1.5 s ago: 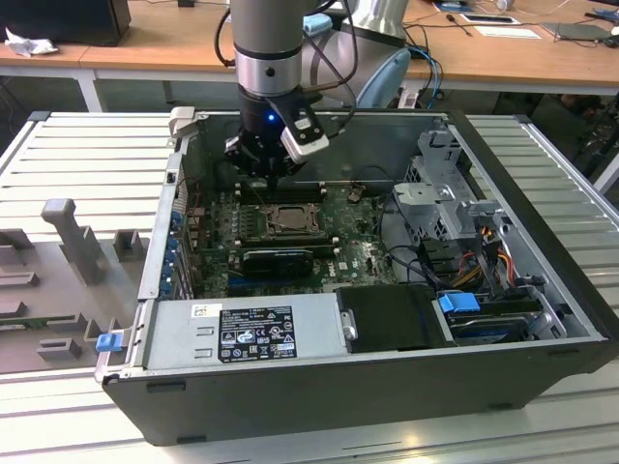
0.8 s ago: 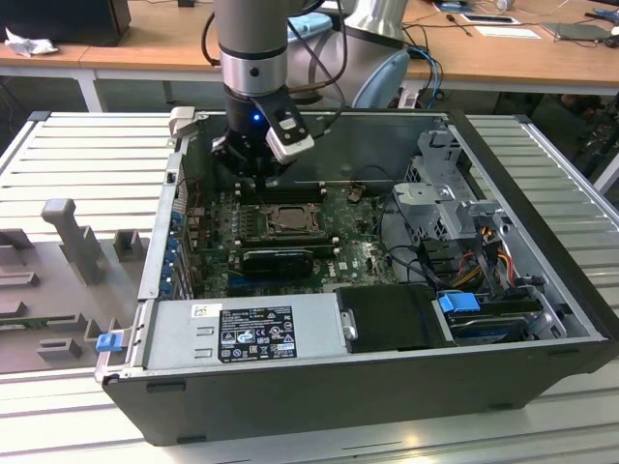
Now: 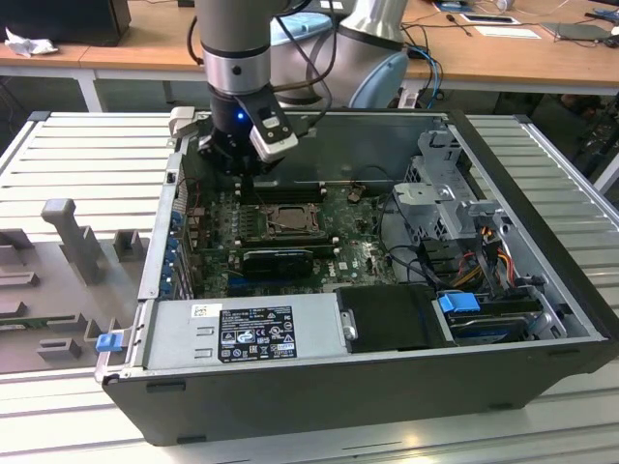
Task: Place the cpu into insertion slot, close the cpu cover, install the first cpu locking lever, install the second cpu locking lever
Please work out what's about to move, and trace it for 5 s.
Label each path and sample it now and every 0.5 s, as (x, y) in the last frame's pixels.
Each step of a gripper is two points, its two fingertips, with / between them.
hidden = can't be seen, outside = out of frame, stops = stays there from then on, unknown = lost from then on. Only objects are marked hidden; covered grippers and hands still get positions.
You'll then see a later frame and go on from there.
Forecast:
first metal CPU locking lever: (259, 196) (259, 196) (259, 196) (260, 196) (263, 196) (265, 195) (274, 196) (284, 196) stops
gripper: (249, 194)/(249, 194) (243, 192)/(242, 192) (239, 190)/(238, 190) (238, 187)/(238, 187) (243, 185)/(243, 185) (257, 184)/(256, 184) (269, 184)/(269, 184) (281, 183)/(281, 183) (281, 181)/(281, 181) (284, 186)/(284, 186) (285, 188)/(285, 188)

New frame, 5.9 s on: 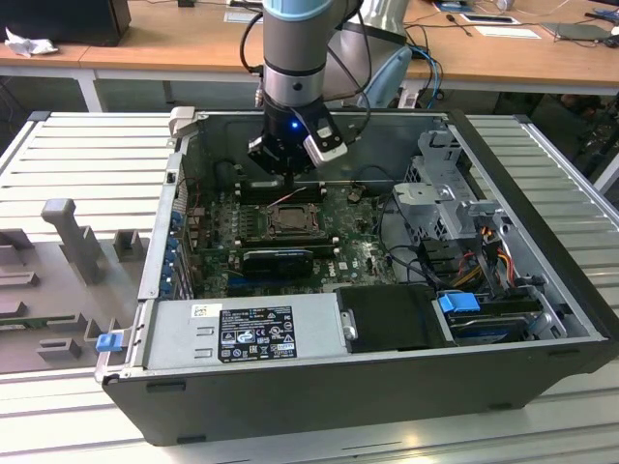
gripper: (288, 190)/(288, 190) (293, 192)/(292, 192) (295, 195)/(295, 195) (299, 196)/(299, 196) (299, 198)/(298, 198) (299, 200)/(298, 200) (299, 201)/(298, 201) stops

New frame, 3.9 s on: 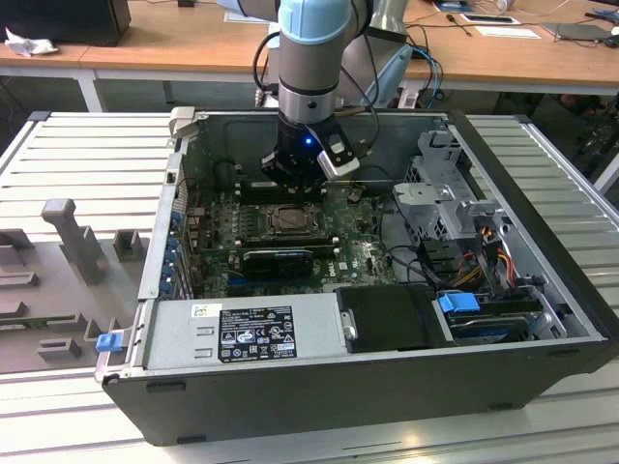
gripper: (299, 203)/(298, 203) (299, 204)/(298, 204) (299, 205)/(299, 205) (299, 204)/(299, 204) (299, 199)/(299, 199) (294, 193)/(294, 193) (292, 191)/(291, 191) (295, 191)/(295, 191) (296, 192)/(296, 192) stops

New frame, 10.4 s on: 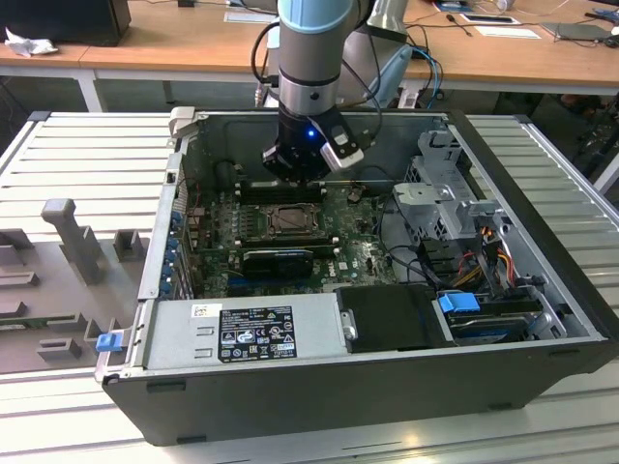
gripper: (301, 197)/(300, 197) (301, 198)/(301, 198) (302, 191)/(301, 191) (303, 190)/(302, 190) (303, 201)/(303, 201) (303, 213)/(303, 213) (303, 222)/(303, 223) (289, 226)/(288, 226) (279, 231)/(278, 231) (278, 235)/(277, 235) (271, 235)/(271, 235)

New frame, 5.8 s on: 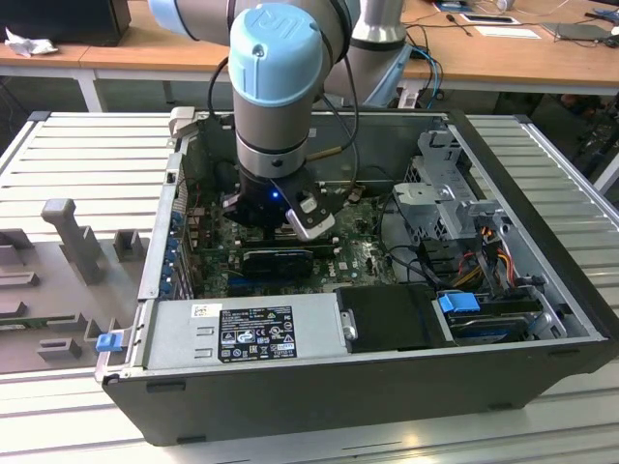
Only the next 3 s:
gripper: (269, 236)/(269, 236) (268, 237)/(268, 237) (268, 235)/(267, 235) (267, 234)/(267, 234) (266, 234)/(266, 234) (266, 232)/(265, 232) (265, 221)/(265, 221)

